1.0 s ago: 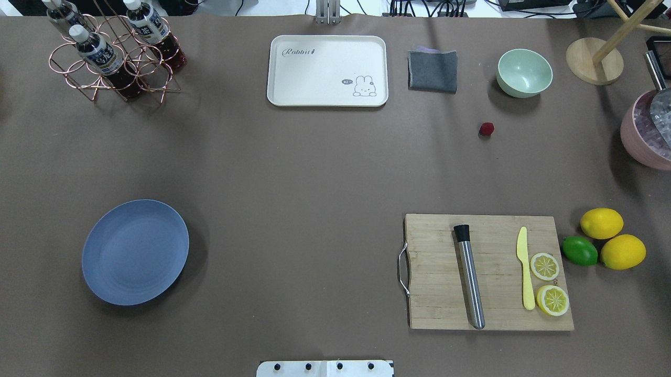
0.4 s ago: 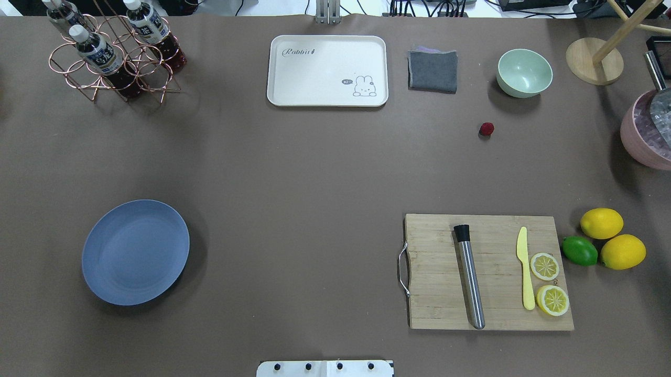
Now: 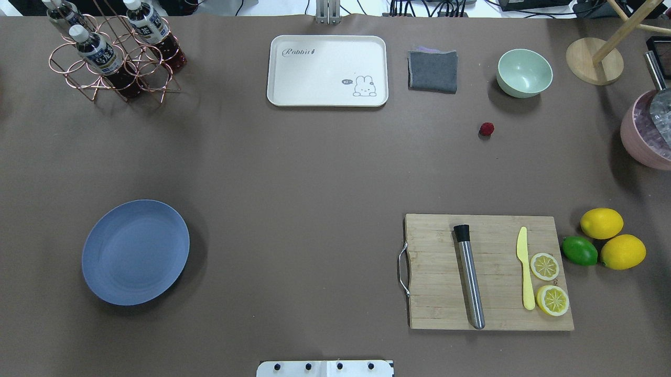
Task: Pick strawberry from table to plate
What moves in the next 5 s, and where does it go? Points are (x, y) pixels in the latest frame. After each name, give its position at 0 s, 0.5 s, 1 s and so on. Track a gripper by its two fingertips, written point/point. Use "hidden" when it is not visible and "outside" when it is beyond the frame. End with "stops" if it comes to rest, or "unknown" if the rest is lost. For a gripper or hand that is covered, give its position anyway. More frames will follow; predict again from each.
blue plate: (135, 252) (135, 252) (135, 252) (135, 252) (135, 252) (156, 243) (197, 224) (238, 205) (303, 198) (332, 199) (337, 202)
robot's left gripper: outside outside outside/(1, 178) (39, 208)/(73, 209) (76, 236)/(106, 236) (87, 241)/(102, 241) (110, 241)/(112, 241) (186, 211)/(188, 210) (267, 202)/(269, 202) (287, 205)/(289, 204) (287, 205)/(290, 204)
robot's right gripper: outside outside outside outside outside outside (640, 108)/outside (555, 98)/(591, 97) (503, 106)/(538, 106) (472, 118)/(505, 118) (473, 124)/(488, 123)

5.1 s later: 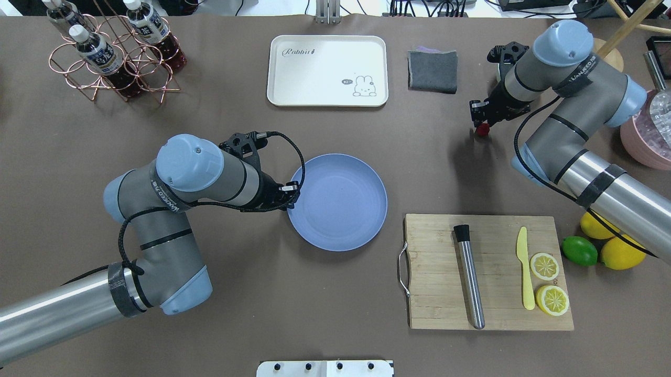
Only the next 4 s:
red strawberry: (482, 129) (441, 120) (365, 157) (331, 196) (331, 202) stops
robot's left gripper: (286, 205)/(289, 204) (256, 189)/(287, 179) (185, 163)/(220, 152) (167, 157)/(202, 146) (157, 154)/(192, 143) (52, 125)/(88, 121) outside outside outside
robot's right gripper: (473, 124)/(487, 124) (442, 113)/(453, 114) (354, 150)/(365, 152) (322, 196)/(332, 198) (331, 175)/(367, 181) (474, 133)/(514, 135) (664, 130)/outside outside outside

